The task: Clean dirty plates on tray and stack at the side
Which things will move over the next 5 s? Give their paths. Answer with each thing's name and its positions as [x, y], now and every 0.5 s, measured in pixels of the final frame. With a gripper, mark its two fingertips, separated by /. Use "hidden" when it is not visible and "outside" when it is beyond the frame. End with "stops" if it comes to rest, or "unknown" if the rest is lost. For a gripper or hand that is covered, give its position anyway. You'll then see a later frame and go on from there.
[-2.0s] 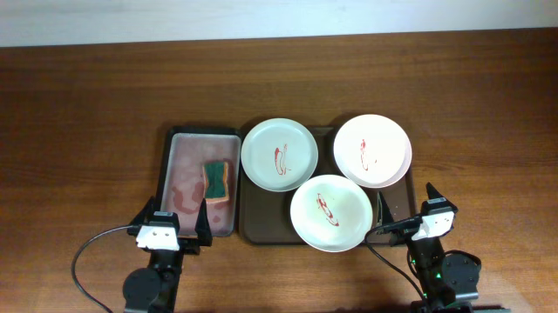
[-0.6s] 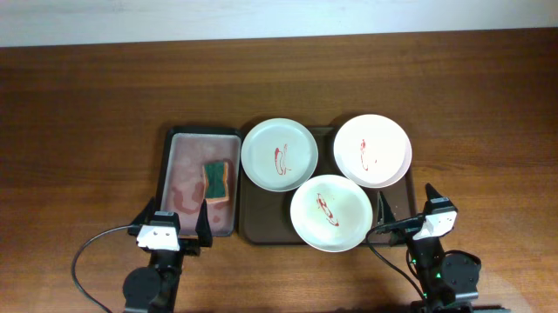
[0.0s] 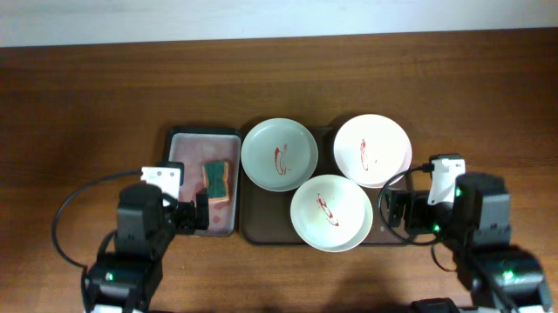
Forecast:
green and orange sponge: [216, 181] [216, 181] [216, 181] [215, 183] [216, 183] [216, 180] [218, 179] [212, 131] [210, 122] [230, 151] [301, 178]
pale green plate: [279, 155] [279, 155] [279, 155] [279, 155] [279, 155] [279, 155] [280, 145] stops
robot's left gripper: [157, 188]/[204, 191] [173, 160]/[215, 165] [207, 183]/[223, 183] [208, 184]/[224, 184] [215, 187]/[215, 187] [215, 177]/[215, 177] [218, 180]/[218, 180] [210, 129]/[210, 129] [205, 121]/[205, 121] [216, 171]/[216, 171] [314, 179]/[314, 179]
robot's right gripper: [386, 191]/[431, 189] [370, 186]/[412, 186] [370, 187]/[411, 186] [370, 187]/[411, 186] [366, 198]/[400, 200] [362, 209]/[374, 211] [361, 209]/[361, 209] stops

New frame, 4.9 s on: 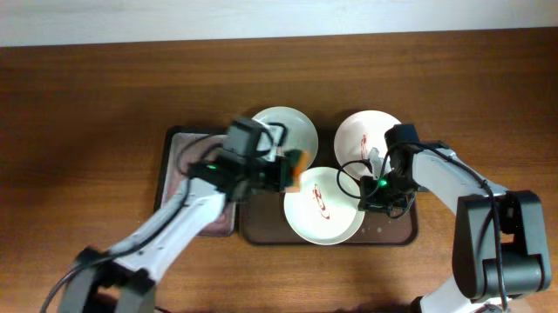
green and orange sponge: [294, 170] [331, 206] [284, 192] [232, 175] [221, 178] [209, 182] [207, 183] [207, 183] [207, 183] [207, 183] [251, 177]
cream white plate: [324, 206] [324, 206] [333, 196] [351, 183] [400, 170] [450, 156] [474, 152] [459, 155] [454, 156] stops
pale green plate: [280, 143] [280, 143] [280, 142] [280, 141] [280, 141] [280, 141] [280, 141] [280, 141] [280, 141] [280, 155] [288, 177]
robot's left gripper: [289, 168]/[289, 168] [339, 212]/[339, 212] [300, 196]/[300, 196] [220, 168]/[220, 168] [207, 179]/[207, 179] [207, 179]/[207, 179] [207, 179]/[207, 179] [207, 179]/[207, 179] [208, 178]/[208, 178] [208, 178]/[208, 178] [237, 164]/[237, 164]
robot's right gripper: [360, 209]/[360, 209] [360, 209]/[360, 209] [360, 211]/[360, 211] [391, 183]/[391, 183] [384, 153]/[384, 153] [478, 174]/[478, 174] [506, 184]/[506, 184] [480, 170]/[490, 184] [333, 137]/[350, 135] [312, 149]/[315, 149] [326, 175]/[326, 175]

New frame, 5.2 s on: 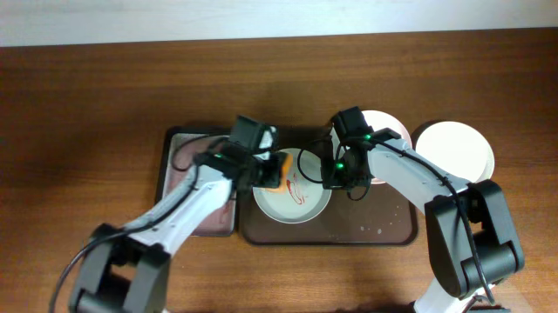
green and orange sponge: [278, 173] [306, 190] [288, 180] [282, 194] [291, 189] [254, 176] [219, 171] [210, 179] [211, 182] [208, 189] [208, 191]
pale green plate: [292, 185] [294, 187] [292, 185] [287, 180] [284, 179] [291, 176] [312, 161] [337, 133] [381, 116] [475, 140] [454, 155]
robot's left gripper: [276, 171]/[276, 171] [310, 188]/[310, 188] [287, 177]/[287, 177] [282, 190]/[282, 190] [287, 192]/[287, 192] [255, 164]/[255, 164] [203, 165]/[203, 165] [208, 181]/[208, 181] [211, 171]/[211, 171] [207, 190]/[215, 190] [201, 187]/[223, 188]
robot's right gripper: [328, 183]/[328, 183] [328, 183]/[329, 183] [328, 184]/[329, 184] [322, 188]/[322, 188] [318, 189]/[318, 189] [320, 190]/[320, 190] [359, 152]/[359, 152] [365, 132]/[365, 132] [423, 116]/[423, 116] [513, 163]/[513, 163] [424, 153]/[436, 160]

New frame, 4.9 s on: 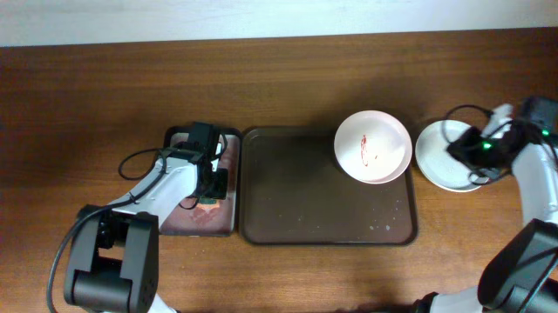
green and orange sponge: [208, 191] [208, 191] [208, 191] [209, 191] [210, 190] [209, 179] [198, 154] [201, 145] [214, 148] [241, 159] [285, 181]
pale pink plate: [372, 147] [362, 155] [336, 175] [328, 177] [324, 164] [325, 164] [325, 164] [325, 165] [326, 166] [321, 171] [307, 182]
robot's left gripper: [202, 189]/[220, 190] [204, 186]/[223, 187] [204, 186]/[223, 187] [203, 186]/[223, 187] [204, 186]/[222, 187] [213, 173]/[213, 173] [199, 143]/[199, 143] [200, 139]/[200, 139] [202, 139]/[202, 139] [244, 145]/[244, 145] [310, 177]/[310, 177]
robot's right gripper: [449, 148]/[461, 157] [397, 169]/[410, 173] [372, 185]/[372, 186] [359, 153]/[370, 154] [360, 174]/[360, 175] [360, 176]/[361, 176] [361, 176]/[361, 176] [361, 176]/[361, 176] [361, 176]/[361, 176] [357, 182]/[357, 182] [337, 190]/[337, 190]

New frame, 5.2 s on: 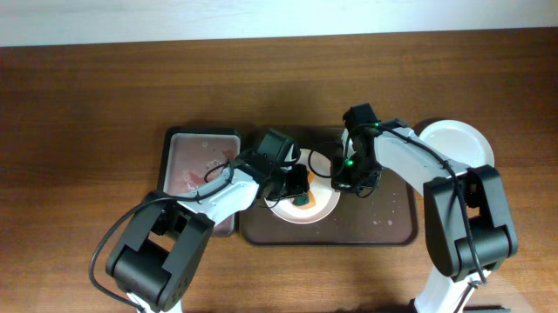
green and orange sponge: [303, 190] [312, 195] [303, 194] [295, 194] [286, 193] [285, 189] [243, 175] [202, 173] stops
pale pink plate: [302, 186] [302, 186] [302, 186] [302, 186] [302, 186] [301, 186] [306, 180] [329, 157] [351, 131] [401, 128] [463, 139]
robot's left gripper: [309, 186]/[309, 186] [318, 191]/[318, 191] [286, 177]/[286, 177] [305, 190]/[305, 190] [291, 191]/[291, 191] [307, 193]/[307, 193] [257, 181]/[257, 181] [203, 165]/[203, 165] [209, 171]/[209, 171] [193, 162]/[221, 161] [188, 169]/[220, 164]
robot's right gripper: [337, 190]/[337, 190] [337, 190]/[337, 190] [337, 190]/[337, 190] [337, 190]/[337, 190] [337, 190]/[337, 190] [337, 190]/[337, 190] [335, 190]/[335, 190] [380, 148]/[380, 148] [383, 128]/[383, 128] [426, 130]/[426, 130] [496, 167]/[496, 167]

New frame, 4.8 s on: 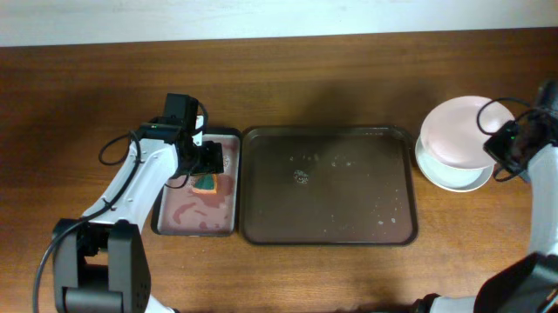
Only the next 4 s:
pale pink plate: [467, 132] [456, 150] stops
robot's left gripper: [189, 167]/[220, 164] [177, 162]/[213, 156] [158, 204]/[200, 191] [135, 214]/[182, 204] [135, 215]/[182, 204] [135, 215]/[182, 204] [135, 215]/[182, 204] [137, 202]/[182, 193] [144, 200]/[190, 198]
robot's right gripper: [502, 156]/[502, 156] [445, 140]/[462, 154] [385, 169]/[426, 175] [413, 185]/[464, 186] [417, 182]/[471, 181] [391, 184]/[438, 178] [385, 191]/[430, 186] stops

